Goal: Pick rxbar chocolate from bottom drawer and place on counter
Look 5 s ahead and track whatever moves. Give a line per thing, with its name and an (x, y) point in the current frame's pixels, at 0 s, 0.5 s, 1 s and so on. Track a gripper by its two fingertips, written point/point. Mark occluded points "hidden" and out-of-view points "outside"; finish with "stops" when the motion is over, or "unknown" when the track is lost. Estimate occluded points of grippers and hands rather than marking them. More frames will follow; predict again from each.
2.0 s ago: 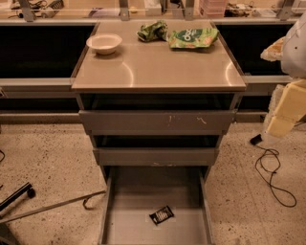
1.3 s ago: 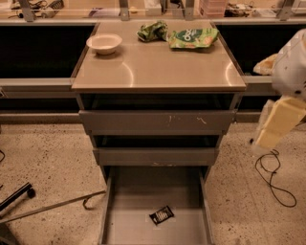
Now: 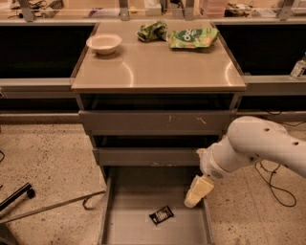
robot gripper: (187, 205)/(197, 151) (186, 207)/(196, 155) (181, 212)/(189, 163) (166, 209)/(178, 164) (164, 210)/(175, 167) (167, 213)/(177, 172) (174, 218)/(180, 179) (174, 220)/(179, 184) (171, 223)/(177, 188) (167, 225)/(173, 192) (163, 227)/(169, 195)

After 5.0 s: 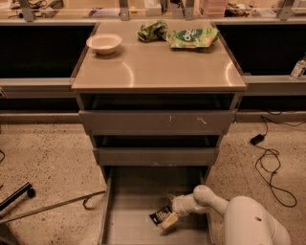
black rxbar chocolate bar: (162, 215) (162, 215) (162, 215) (162, 215) (162, 215) (162, 215) (162, 215) (162, 215) (162, 214) (165, 210) (163, 207)
robot gripper: (163, 227)/(169, 195) (162, 228)/(168, 196) (161, 228)/(168, 196) (160, 228)/(169, 195) (159, 229)/(169, 196) (159, 230)/(169, 196) (159, 226)/(169, 196) (158, 223)/(168, 196) (158, 221)/(166, 199) (159, 215)/(165, 200) (157, 212)/(162, 200)

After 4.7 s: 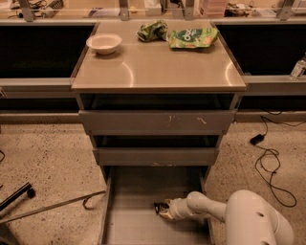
black rxbar chocolate bar: (165, 208) (161, 206) (159, 203) (156, 198) (154, 194) (150, 184) (141, 167) (137, 150) (137, 136) (138, 120) (131, 86)
robot gripper: (159, 213)/(165, 201) (156, 211)/(160, 199) (153, 207)/(156, 196) (151, 203)/(154, 191) (149, 199)/(151, 187) (144, 189)/(146, 177) (136, 175)/(138, 161) (132, 158)/(133, 143) (131, 144)/(133, 128) (131, 129)/(134, 112) (126, 95)/(129, 74)

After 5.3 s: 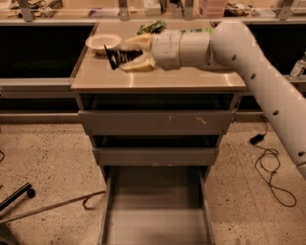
black rxbar chocolate bar: (125, 57) (129, 50) (144, 45) (164, 40) (184, 36) (179, 50) (171, 56) (170, 56) (169, 55) (166, 58) (163, 61)
robot gripper: (120, 67)/(124, 43) (123, 60)/(128, 35) (136, 54)/(143, 30) (155, 49)/(163, 26) (174, 44)/(184, 22) (169, 55)/(177, 38) (162, 61)/(169, 46) (162, 60)/(168, 45) (161, 58)/(167, 44) (161, 64)/(171, 38) (162, 70)/(176, 32)

